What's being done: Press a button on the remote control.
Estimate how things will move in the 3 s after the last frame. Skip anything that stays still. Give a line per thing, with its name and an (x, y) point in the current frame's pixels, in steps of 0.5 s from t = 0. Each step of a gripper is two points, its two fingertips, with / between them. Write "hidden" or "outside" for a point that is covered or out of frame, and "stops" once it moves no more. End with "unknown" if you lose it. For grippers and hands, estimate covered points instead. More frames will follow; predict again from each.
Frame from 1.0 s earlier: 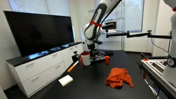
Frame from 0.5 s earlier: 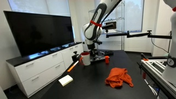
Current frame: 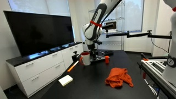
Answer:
gripper: (95, 59)/(95, 60) (97, 51)/(98, 53) (99, 48)/(101, 51) (93, 44)/(94, 47) (90, 40)/(92, 43) (92, 39)/(94, 42) (93, 39)/(95, 42)

